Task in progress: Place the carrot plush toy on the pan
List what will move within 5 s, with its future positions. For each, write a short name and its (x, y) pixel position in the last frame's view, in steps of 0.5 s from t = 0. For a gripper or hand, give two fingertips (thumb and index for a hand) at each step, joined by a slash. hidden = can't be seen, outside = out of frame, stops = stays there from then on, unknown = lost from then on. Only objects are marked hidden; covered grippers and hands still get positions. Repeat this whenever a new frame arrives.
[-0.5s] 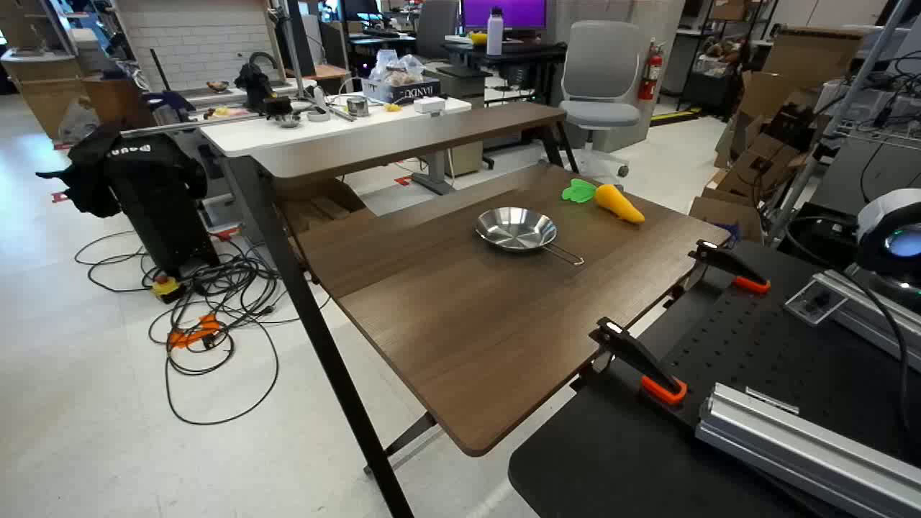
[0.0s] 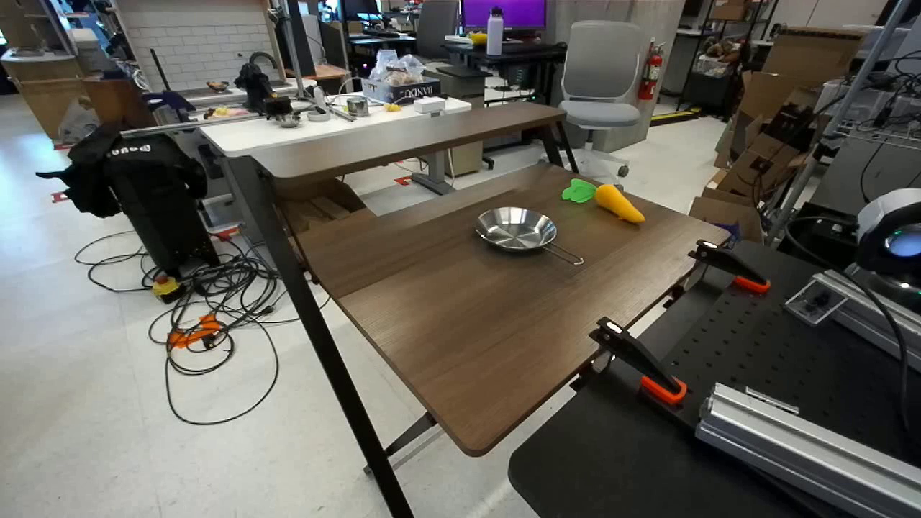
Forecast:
orange carrot plush toy: (607, 200) (607, 200) (607, 200) (607, 200) (607, 200) (607, 200) (607, 200) (607, 201) (606, 201) (598, 195) (581, 181)
operator's hand: outside outside outside outside (872, 17)/(856, 42) (836, 33)/(824, 54) (804, 57)/(797, 77) (794, 68)/(786, 87) (788, 77)/(778, 95) (799, 62)/(787, 79) (832, 20)/(815, 36)
gripper: outside outside (794, 24)/(758, 28) (758, 89)/(721, 102) (718, 127)/(683, 141) (679, 147)/(645, 161) (656, 162)/(624, 176) (643, 177)/(612, 191) (627, 194)/(600, 208) (611, 204)/(601, 210) (593, 193)/(590, 195)

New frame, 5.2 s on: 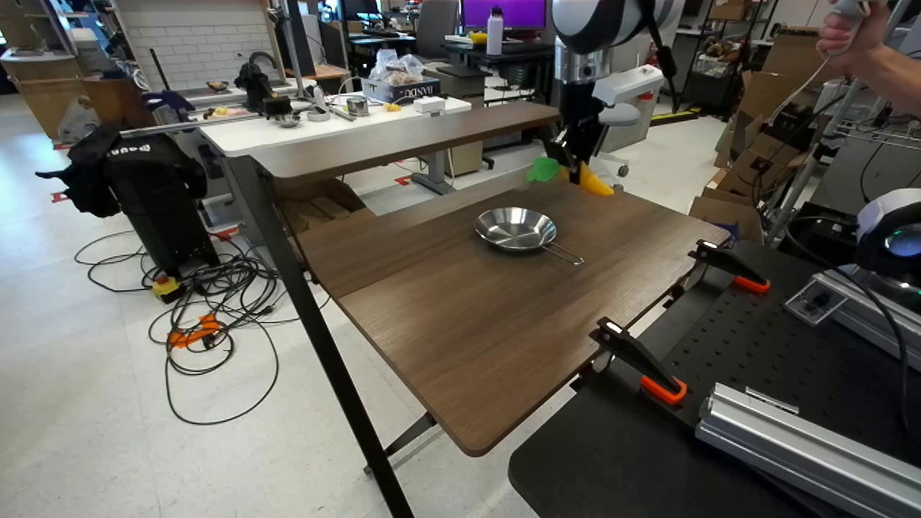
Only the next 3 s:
orange carrot plush toy: (574, 176) (552, 178) (530, 179) (509, 183) (508, 208) (508, 222) (508, 222)
operator's hand: (845, 3)/(826, 19) (840, 6)/(824, 25) (835, 10)/(822, 31) (832, 12)/(822, 36) (864, 5)/(848, 15) outside outside
gripper: (581, 181)/(577, 183) (540, 161)/(536, 163) (513, 174)/(510, 176) (515, 185)/(511, 188) (528, 185)/(509, 199) (535, 164)/(506, 184) (545, 129)/(514, 148)

